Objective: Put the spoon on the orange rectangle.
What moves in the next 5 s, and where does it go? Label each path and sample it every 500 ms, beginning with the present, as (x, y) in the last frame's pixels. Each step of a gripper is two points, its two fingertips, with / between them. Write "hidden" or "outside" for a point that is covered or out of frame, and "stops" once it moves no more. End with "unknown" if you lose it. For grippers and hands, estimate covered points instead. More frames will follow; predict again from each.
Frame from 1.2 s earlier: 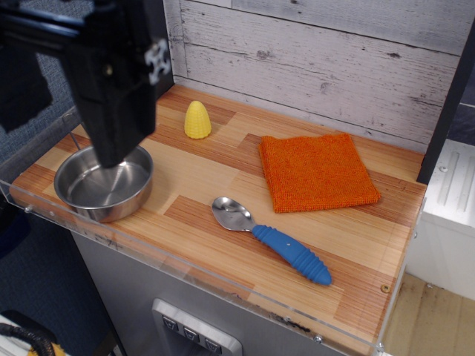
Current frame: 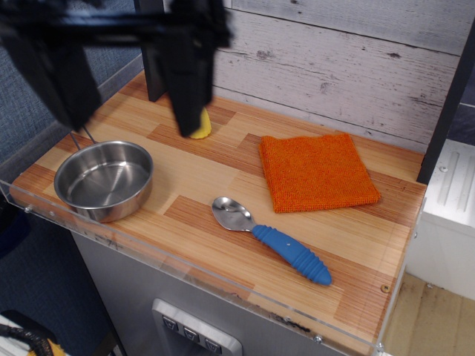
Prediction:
spoon with blue handle: (272, 240) (272, 240) (272, 240) (272, 240) (272, 240) (272, 240) (272, 240) (275, 241) (280, 229) (289, 189) (318, 123)
black robot gripper: (77, 128)/(189, 135) (154, 184)/(262, 153) (199, 208)/(283, 162) (227, 220)/(291, 177) (246, 241)/(300, 202) (264, 266)/(309, 230) (275, 271)/(310, 241) (283, 268)/(308, 247) (288, 256)/(310, 238) (298, 216)/(320, 198) (327, 148)/(348, 132)

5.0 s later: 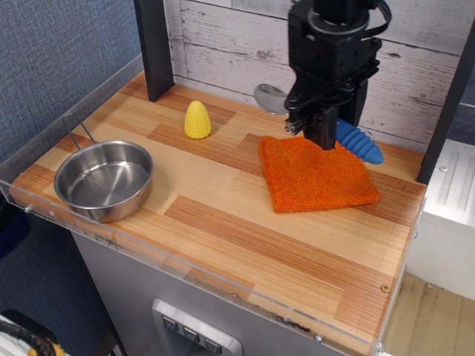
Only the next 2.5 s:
spoon with blue handle: (318, 123) (310, 134) (317, 150) (318, 160) (317, 162) (315, 164)
black robot gripper: (327, 148)/(348, 132) (317, 158)/(338, 142) (324, 171)/(342, 156) (324, 183)/(343, 167) (318, 190)/(345, 167) (313, 193)/(343, 168)

